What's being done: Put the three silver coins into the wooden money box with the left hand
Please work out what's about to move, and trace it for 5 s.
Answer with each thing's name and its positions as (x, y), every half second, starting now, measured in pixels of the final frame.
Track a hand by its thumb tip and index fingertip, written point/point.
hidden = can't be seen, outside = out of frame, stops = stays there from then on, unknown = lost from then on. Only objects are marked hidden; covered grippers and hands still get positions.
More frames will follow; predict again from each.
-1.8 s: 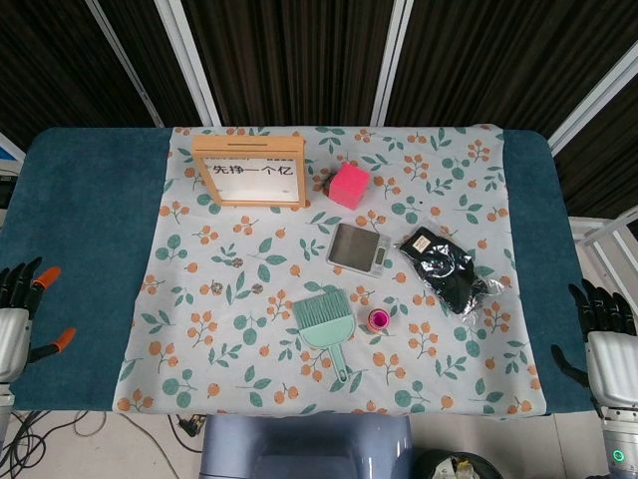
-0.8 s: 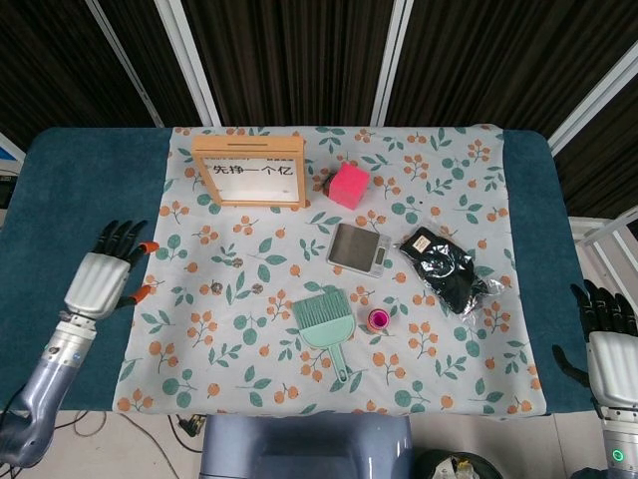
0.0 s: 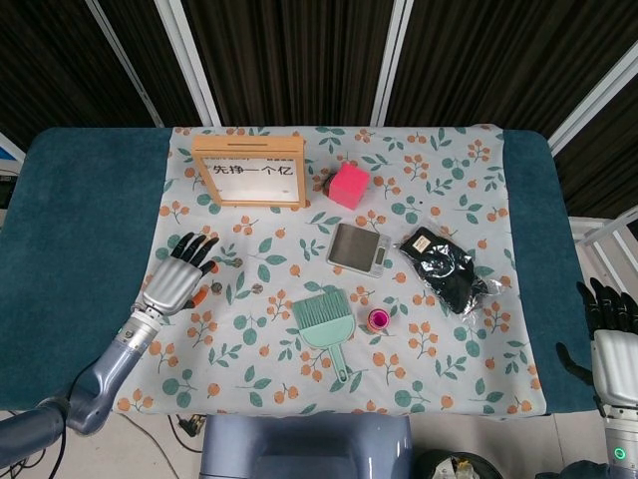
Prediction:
silver coin: (216, 288) (216, 288) (216, 288) (216, 288) (216, 288) (216, 288) (216, 288) (216, 290) (213, 288) (207, 279) (199, 242)
left robot hand: (205, 289)/(215, 269) (205, 294)/(216, 274) (207, 296)/(217, 277) (209, 296)/(219, 280) (212, 296)/(222, 282) (213, 296)/(221, 283) (213, 294)/(220, 283) (214, 293)/(219, 287) (211, 291)/(215, 285) (206, 281)/(209, 276) (198, 244)/(202, 240)

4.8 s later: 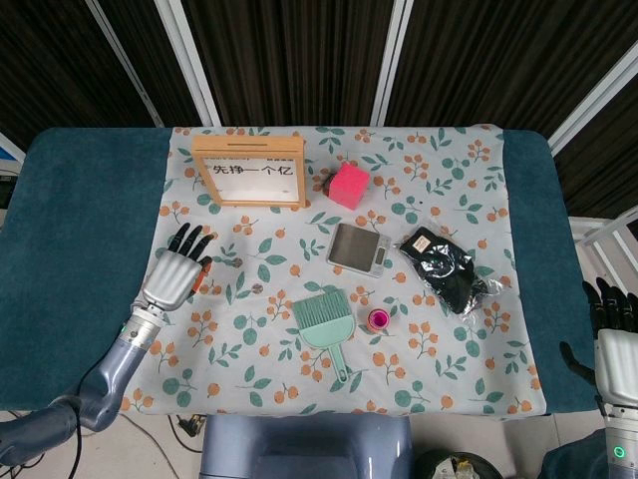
silver coin: (203, 272) (193, 198) (216, 139) (231, 134) (244, 134) (251, 137) (254, 138) (255, 140) (255, 141) (250, 184) (249, 195)
left robot hand: (202, 274)/(205, 269) (192, 199)/(197, 196) (215, 140)/(220, 137) (230, 134)/(235, 131) (242, 135)/(247, 131) (249, 138)/(254, 133) (252, 139)/(257, 134) (253, 140)/(258, 135) (253, 142)/(259, 135) (252, 144)/(260, 129) (236, 151)/(241, 133)
right robot hand: (563, 343)/(584, 282) (564, 342)/(588, 281) (564, 341)/(592, 281) (566, 341)/(594, 282) (568, 341)/(597, 282) stops

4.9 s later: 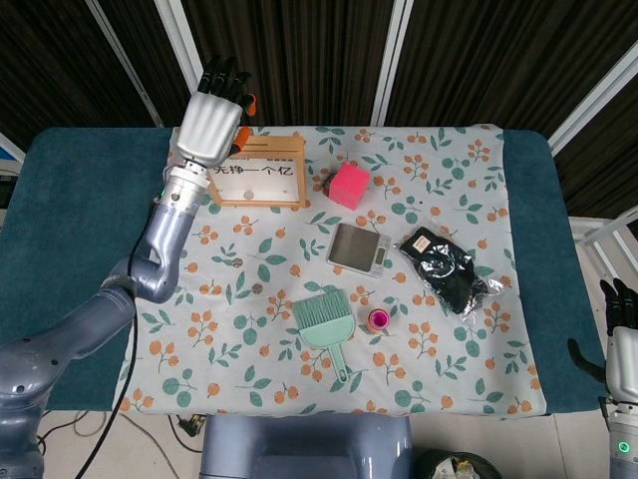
left robot hand: (247, 129)/(252, 111) (193, 238)/(198, 221) (217, 273)/(225, 254) (226, 274)/(234, 257) (230, 269)/(238, 256) (231, 270)/(239, 256) (232, 271)/(240, 257) (234, 271)/(241, 259) stops

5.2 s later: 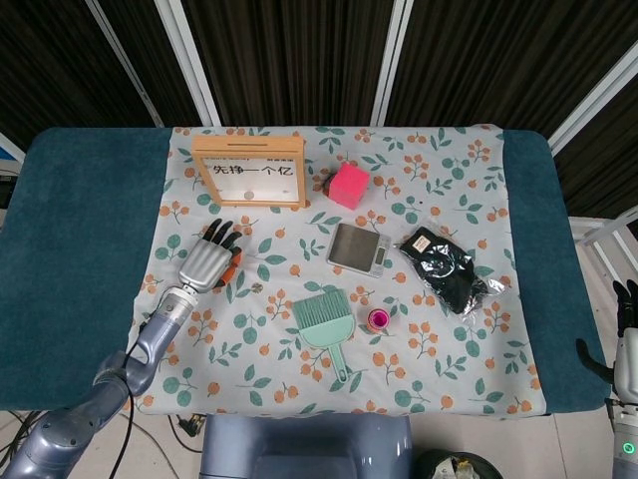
silver coin: (234, 265) (231, 264) (234, 247) (238, 196) (245, 146) (257, 138) (258, 141) (257, 142) (256, 143) (256, 142) (262, 173)
left robot hand: (233, 268)/(236, 262) (230, 266)/(233, 261) (234, 249)/(236, 244) (238, 198)/(239, 193) (245, 148)/(246, 143) (257, 139)/(257, 134) stops

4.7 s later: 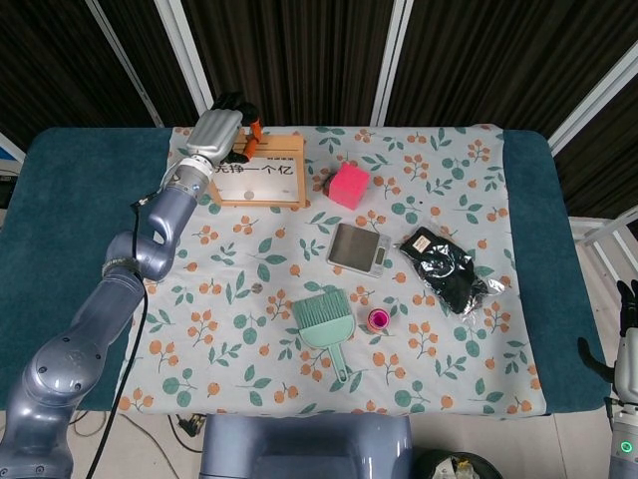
silver coin: (255, 142) (267, 195) stops
left robot hand: (254, 141)/(258, 138) (252, 143)/(258, 135) (227, 200)/(233, 186) (212, 254)/(219, 235) (237, 287)/(249, 273) (252, 292)/(262, 282) stops

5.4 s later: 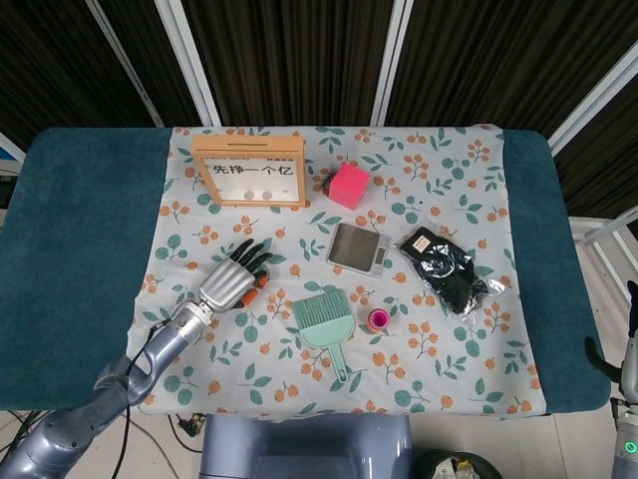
silver coin: (258, 286) (256, 287) (252, 286) (254, 265) (261, 231) (255, 153) (255, 137) (257, 140) stops
left robot hand: (256, 290)/(263, 283) (255, 290)/(260, 284) (251, 288)/(254, 283) (253, 267)/(255, 262) (260, 233)/(262, 228) (254, 155)/(256, 150) (254, 139)/(255, 134) stops

